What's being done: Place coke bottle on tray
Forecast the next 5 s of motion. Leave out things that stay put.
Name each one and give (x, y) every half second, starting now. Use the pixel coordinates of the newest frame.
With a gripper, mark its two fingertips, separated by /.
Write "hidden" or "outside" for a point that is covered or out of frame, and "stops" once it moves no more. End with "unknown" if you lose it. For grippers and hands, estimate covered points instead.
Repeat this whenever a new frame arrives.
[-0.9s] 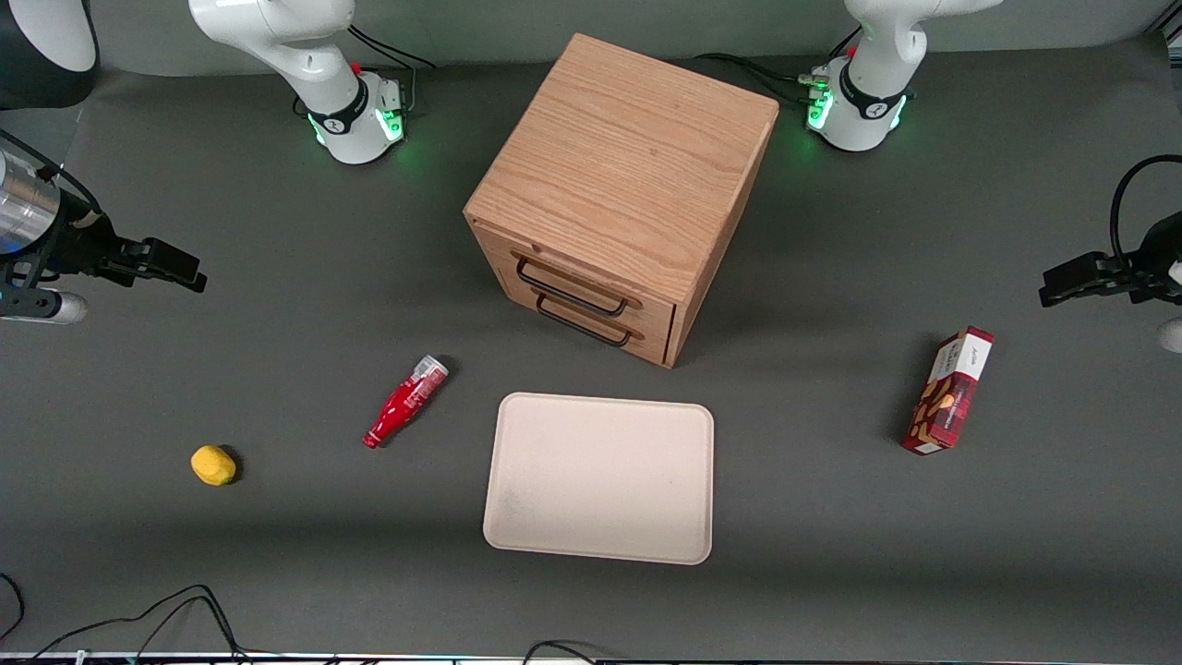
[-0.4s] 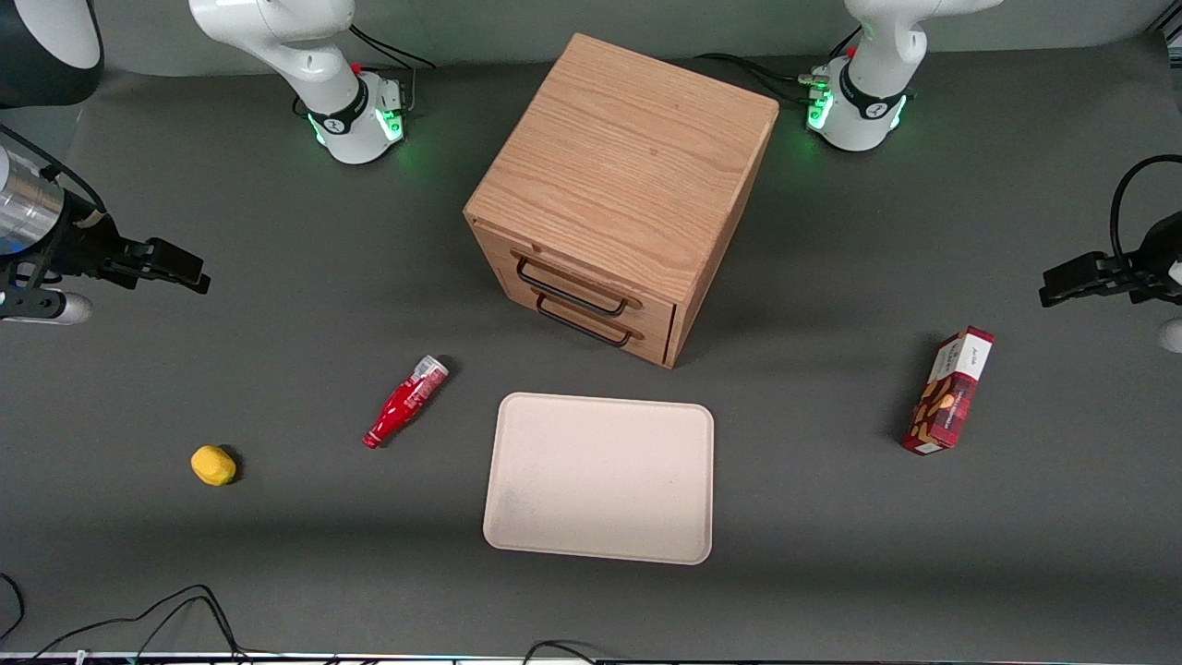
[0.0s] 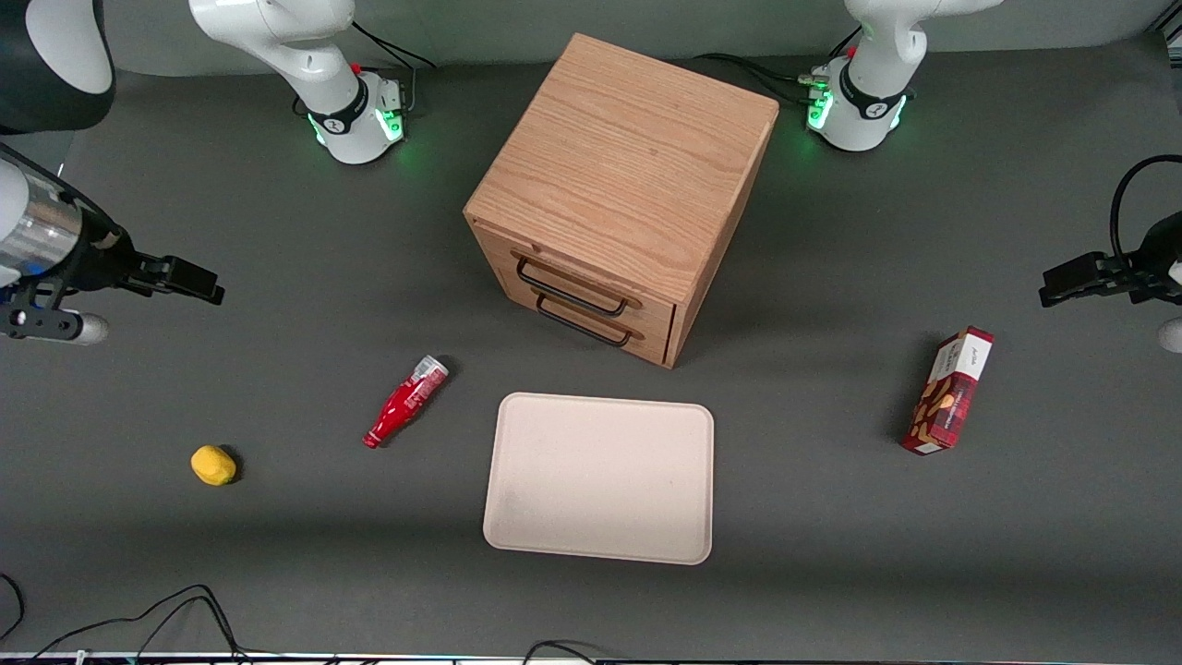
red coke bottle: (406, 401) (406, 401) (406, 401) (406, 401) (406, 401) (406, 402) (406, 403) (399, 404) (334, 365) (267, 326) (372, 393)
gripper: (156, 289)/(219, 297) (271, 332)/(320, 357) (349, 357)/(386, 386) (380, 372)/(413, 403) (393, 380)/(424, 410) (395, 383)/(425, 413) (402, 391)/(420, 410) (394, 393)/(412, 411) (327, 349)/(352, 369) (252, 310)/(285, 327) (365, 406)/(397, 418)

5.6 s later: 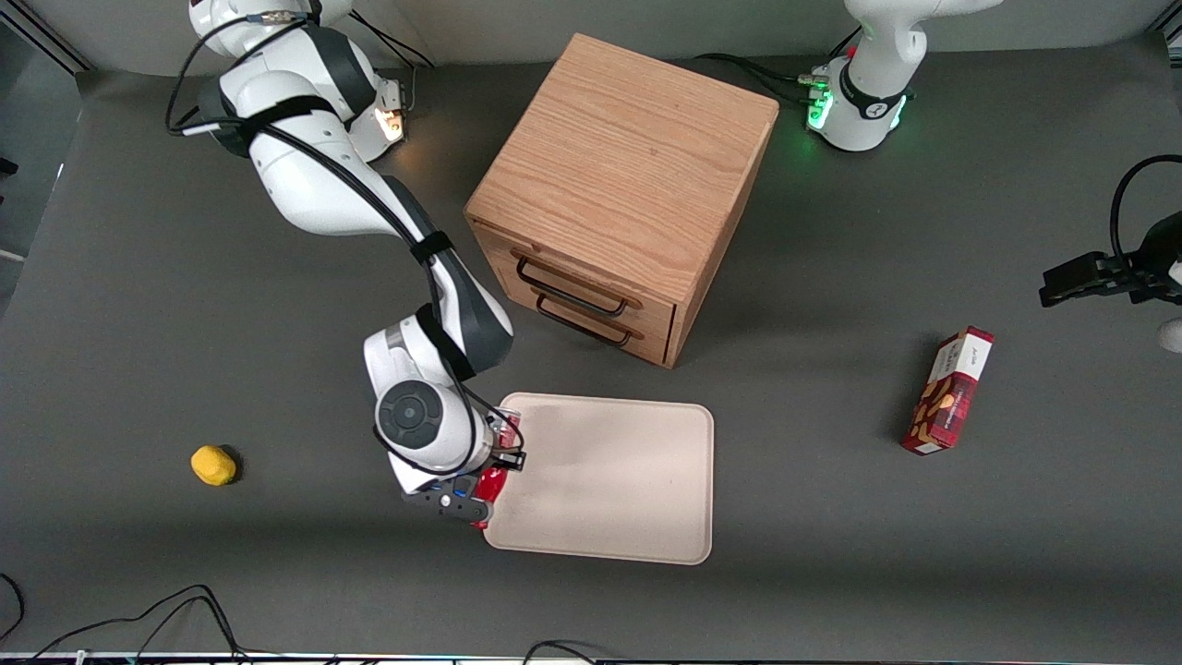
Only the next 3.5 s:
red coke bottle: (497, 471) (506, 475) (509, 477) (514, 478) (520, 478) (533, 478) (546, 478) (557, 478)
gripper: (480, 456)/(510, 463) (490, 462)/(519, 466) (489, 463)/(525, 467) (483, 461)/(534, 465) (482, 461)/(533, 466) (453, 460)/(507, 467) (336, 419)/(396, 433) (181, 331)/(245, 339)

